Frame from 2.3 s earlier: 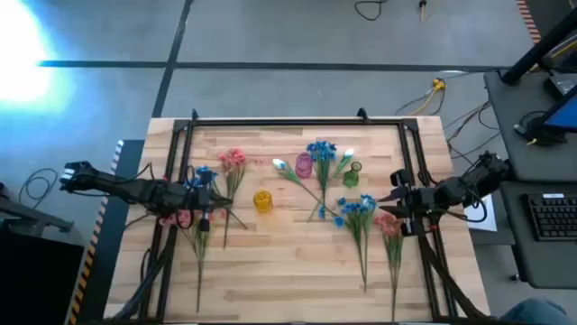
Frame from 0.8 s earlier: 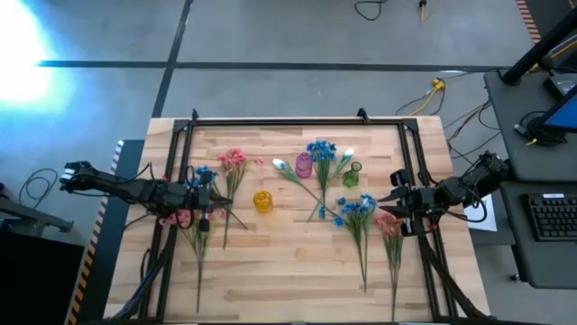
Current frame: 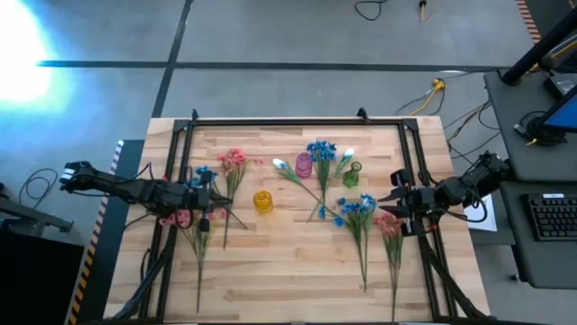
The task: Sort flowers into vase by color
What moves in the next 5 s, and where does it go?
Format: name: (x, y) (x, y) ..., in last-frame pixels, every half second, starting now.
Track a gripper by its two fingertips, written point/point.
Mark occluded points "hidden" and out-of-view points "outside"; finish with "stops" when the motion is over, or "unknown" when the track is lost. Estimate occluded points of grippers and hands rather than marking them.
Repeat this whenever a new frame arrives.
robot's left gripper: (233, 202)/(233, 202) (235, 201)/(235, 201) (225, 185)/(225, 185) (219, 173)/(219, 173) (231, 172)/(231, 172) (252, 172)/(252, 172) (243, 165)/(243, 165) stops
robot's right gripper: (375, 210)/(374, 205) (376, 202)/(375, 198) (371, 183)/(371, 181) (371, 182)/(371, 179) (369, 179)/(370, 175) (349, 199)/(350, 196) (360, 225)/(363, 222) (359, 235)/(372, 229) (349, 239)/(360, 232) (343, 246)/(352, 239) (346, 246)/(358, 239)

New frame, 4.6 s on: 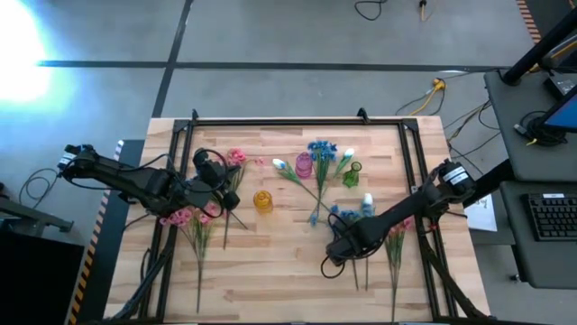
blue flower bunch: (349, 232) (349, 232) (343, 231) (339, 212) (337, 192) (339, 173) (341, 153) (338, 138) (325, 138) (321, 136) (318, 141)
robot's left gripper: (240, 167)/(240, 167) (240, 167)/(240, 167) (241, 167)/(241, 167) (241, 167)/(241, 167) (243, 170)/(243, 170) (251, 178)/(251, 178) (256, 179)/(256, 179) (248, 161)/(248, 161) stops
robot's right gripper: (345, 247)/(354, 240) (343, 247)/(355, 239) (349, 245)/(349, 245) (357, 236)/(358, 236) (328, 201)/(329, 200) (323, 163)/(324, 162) (322, 153)/(322, 152) (319, 134)/(319, 133) (308, 135)/(309, 134) (307, 138)/(308, 136) (304, 144)/(309, 138)

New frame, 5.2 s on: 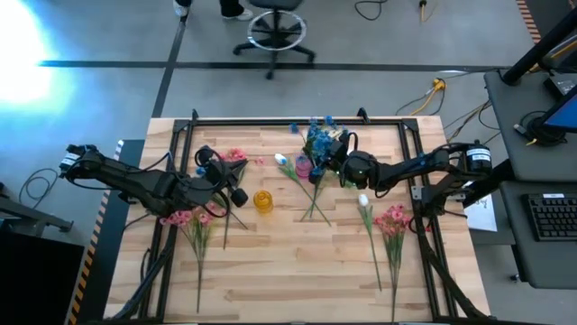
blue flower bunch: (316, 144) (314, 141) (309, 138) (306, 136) stops
robot's left gripper: (247, 161)/(247, 161) (247, 161)/(247, 161) (246, 174)/(246, 174) (246, 191)/(246, 191) (235, 193)/(236, 193) (226, 190)/(236, 193) (224, 186)/(234, 189) (226, 188)/(235, 191) (227, 189)/(235, 191) (230, 187)/(231, 187) (231, 181)/(231, 181)
robot's right gripper: (303, 147)/(311, 139) (308, 151)/(320, 138) (321, 164)/(333, 150) (327, 188)/(335, 173) (331, 206)/(337, 191) stops

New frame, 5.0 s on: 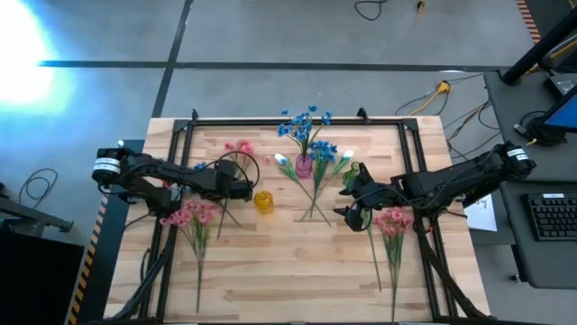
pink flower bunch: (236, 172) (235, 152) (237, 117) (245, 128) (245, 151) (249, 157) (250, 153) (252, 154) (256, 161) (260, 165) (261, 164)
robot's left gripper: (231, 181)/(231, 181) (229, 165)/(229, 165) (231, 136)/(231, 136) (250, 149)/(250, 149) (254, 169)/(254, 169) (258, 173)/(258, 173) (256, 165)/(256, 165) (258, 168)/(258, 168) (261, 172)/(261, 172) stops

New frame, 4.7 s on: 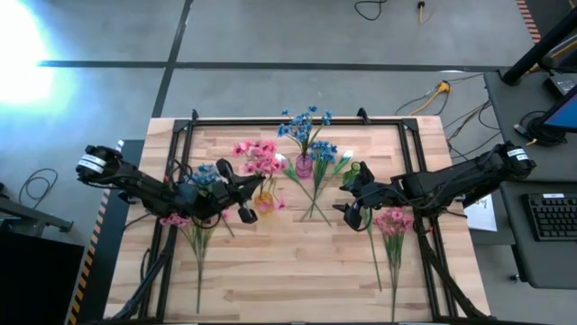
pink flower bunch: (261, 166) (260, 162) (261, 162) (264, 165) (268, 173) stops
robot's left gripper: (264, 175)/(264, 175) (264, 173)/(264, 173) (265, 175)/(265, 175) (266, 176)/(268, 179) (262, 175)/(268, 185) (246, 181)/(255, 192) (252, 211)/(256, 226) (250, 225)/(253, 239) (239, 221)/(242, 233) stops
robot's right gripper: (333, 205)/(339, 189) (333, 205)/(339, 189) (333, 205)/(339, 189) (333, 205)/(339, 189) (333, 205)/(339, 189) (334, 213)/(341, 200) (350, 239)/(357, 230) (369, 234)/(379, 227) (385, 237)/(396, 228) (385, 243)/(399, 234) (379, 240)/(396, 231)

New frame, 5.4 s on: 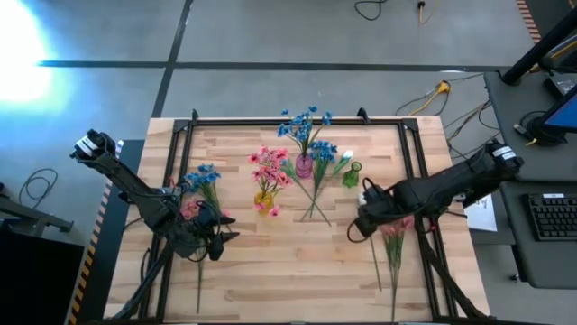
white tulip: (370, 230) (370, 230) (370, 230) (369, 231) (366, 231) (358, 221) (352, 192) (365, 153) (383, 134) (382, 136) (376, 142)
robot's right gripper: (367, 224)/(382, 214) (360, 221)/(375, 213) (360, 224)/(375, 215) (358, 226)/(368, 218) (359, 224)/(361, 222) (354, 220)/(354, 220) (342, 185)/(342, 184) (365, 144)/(365, 143) (383, 128)/(383, 128) (379, 132)/(380, 132) (372, 137)/(372, 137)

